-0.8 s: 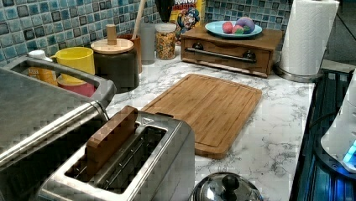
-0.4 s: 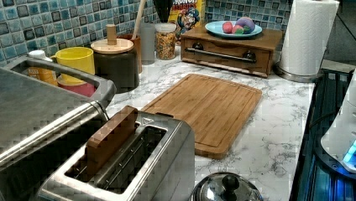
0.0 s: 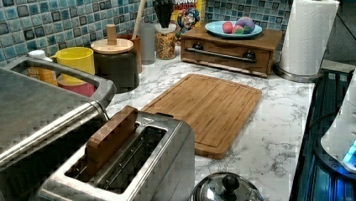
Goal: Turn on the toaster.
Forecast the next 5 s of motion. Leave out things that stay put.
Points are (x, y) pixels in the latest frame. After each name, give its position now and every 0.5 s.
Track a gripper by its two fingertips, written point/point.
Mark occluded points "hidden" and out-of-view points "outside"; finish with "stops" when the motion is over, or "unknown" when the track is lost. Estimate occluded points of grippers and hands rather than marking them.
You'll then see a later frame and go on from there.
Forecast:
brown wooden toast slice: (112, 145) (112, 145) (112, 145) (112, 145) (112, 145) (112, 145) (112, 145) (112, 151) (112, 153) (112, 156) (110, 164)
black robot gripper: (164, 28)/(166, 26) (169, 51)/(170, 49) (173, 74)/(175, 72) (172, 84)/(173, 82) (166, 85)/(167, 83) (161, 88)/(163, 86) (162, 99)/(164, 97) (166, 119)/(168, 117) (168, 124)/(169, 122) (168, 128)/(169, 126) (165, 136)/(167, 134)

